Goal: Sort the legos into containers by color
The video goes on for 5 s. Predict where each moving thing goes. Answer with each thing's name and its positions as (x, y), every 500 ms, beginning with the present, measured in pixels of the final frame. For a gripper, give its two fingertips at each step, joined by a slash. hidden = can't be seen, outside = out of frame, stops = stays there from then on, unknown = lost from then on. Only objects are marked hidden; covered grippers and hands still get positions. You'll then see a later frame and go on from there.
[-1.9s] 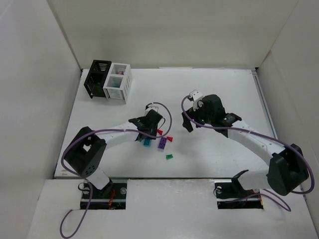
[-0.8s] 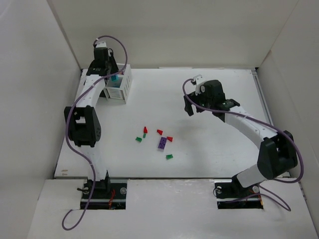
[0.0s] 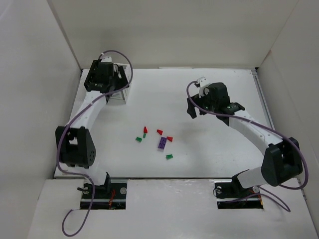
robot's left gripper: (113, 87)/(126, 83) (134, 134)/(146, 131) (138, 143)/(146, 141) (138, 140)/(143, 138) (138, 140)/(140, 139) (121, 100)/(123, 99) (89, 74)/(91, 72) (91, 76)/(97, 73) (94, 85)/(107, 78) (133, 116)/(144, 114) (143, 133)/(149, 132)
robot's right gripper: (188, 111)/(201, 103) (188, 119)/(201, 112) (187, 121)/(200, 113) (187, 121)/(200, 114) (187, 121)/(200, 114) (188, 119)/(201, 112) (181, 107)/(195, 101) (180, 105)/(193, 99) (183, 105)/(196, 99) (184, 117)/(196, 110) (185, 119)/(197, 111)

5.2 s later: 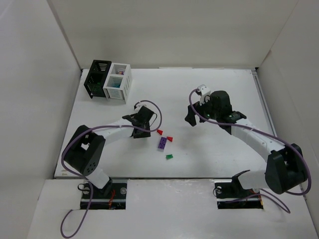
robot's left gripper: (141, 135)/(146, 135) (142, 135)/(145, 135) (144, 135)/(145, 135) (127, 113)/(128, 113) (91, 70)/(92, 69) (93, 76)/(95, 75) (90, 77)/(99, 73) (94, 77)/(98, 75) (100, 80)/(105, 77) (141, 121)/(147, 120) (142, 131)/(148, 130)
robot's right gripper: (185, 118)/(197, 111) (185, 119)/(197, 111) (185, 119)/(198, 111) (186, 118)/(199, 110) (189, 109)/(202, 102) (188, 105)/(201, 98) (188, 104)/(201, 97) (190, 106)/(203, 99) (191, 110)/(204, 104) (190, 116)/(202, 108) (189, 117)/(201, 109)

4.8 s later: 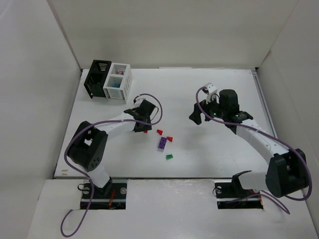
robot's left gripper: (142, 129)/(147, 128) (143, 130)/(146, 129) (143, 119)/(146, 118) (104, 60)/(107, 59) (99, 64)/(101, 63) (99, 64)/(103, 62) (98, 66)/(105, 62) (129, 85)/(139, 82) (156, 128)/(165, 127) (158, 134)/(166, 131) (159, 132)/(165, 129)
robot's right gripper: (189, 117)/(201, 109) (189, 117)/(201, 109) (189, 117)/(201, 109) (191, 111)/(204, 103) (186, 95)/(199, 89) (185, 93)/(199, 87) (188, 95)/(202, 90) (192, 107)/(205, 101) (191, 114)/(204, 107) stops

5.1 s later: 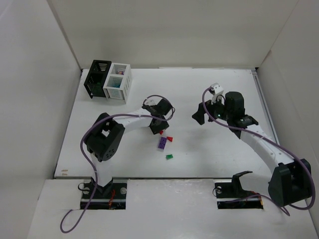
red lego cone: (160, 132) (162, 130) (156, 117) hidden hidden hidden hidden hidden hidden hidden hidden
robot's left gripper: (159, 132)/(165, 129) (161, 131)/(164, 129) (154, 116)/(156, 115) (109, 63)/(111, 61) (99, 64)/(101, 63) (96, 66)/(104, 61) (103, 67)/(117, 62) (157, 97)/(166, 107) (169, 120)/(176, 131) (167, 129)/(175, 138) (168, 134)/(175, 141)
robot's right gripper: (192, 115)/(205, 108) (193, 115)/(205, 108) (195, 114)/(208, 106) (198, 107)/(213, 101) (194, 95)/(208, 91) (191, 95)/(206, 91) (193, 96)/(207, 92) (197, 110)/(212, 104) (200, 115)/(215, 108) (202, 116)/(217, 110) (203, 116)/(217, 110)

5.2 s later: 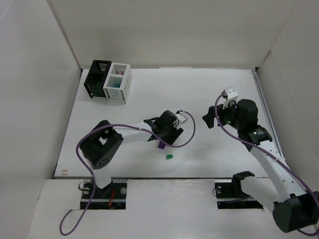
robot's left gripper: (167, 134)/(174, 141) (168, 134)/(173, 138) (167, 134)/(171, 137) (160, 118)/(165, 121) (124, 75)/(130, 76) (109, 64)/(114, 64) (98, 63)/(104, 62) (95, 64)/(107, 62) (110, 69)/(127, 68) (149, 126)/(166, 128) (154, 143)/(169, 144)
robot's right gripper: (203, 116)/(217, 110) (203, 116)/(218, 110) (203, 117)/(218, 110) (203, 117)/(218, 111) (203, 115)/(218, 110) (200, 104)/(216, 100) (198, 100)/(213, 97) (198, 98)/(213, 95) (194, 106)/(209, 102) (199, 112)/(215, 110) (200, 116)/(215, 114)

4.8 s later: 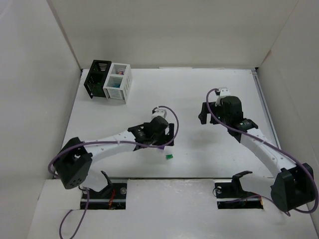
purple lego brick: (162, 143) hidden hidden hidden hidden (120, 72) stops
robot's left gripper: (156, 139)/(173, 141) (161, 144)/(167, 145) (156, 129)/(161, 129) (125, 74)/(131, 73) (116, 65)/(121, 64) (112, 65)/(122, 62) (140, 89)/(156, 88) (168, 147)/(181, 154) (166, 151)/(176, 157) (168, 154)/(173, 157) (168, 156)/(170, 158)
robot's right gripper: (199, 116)/(215, 114) (201, 116)/(217, 114) (201, 118)/(217, 115) (194, 99)/(209, 97) (191, 92)/(207, 90) (192, 91)/(207, 89) (197, 99)/(212, 97) (200, 112)/(215, 109) stops

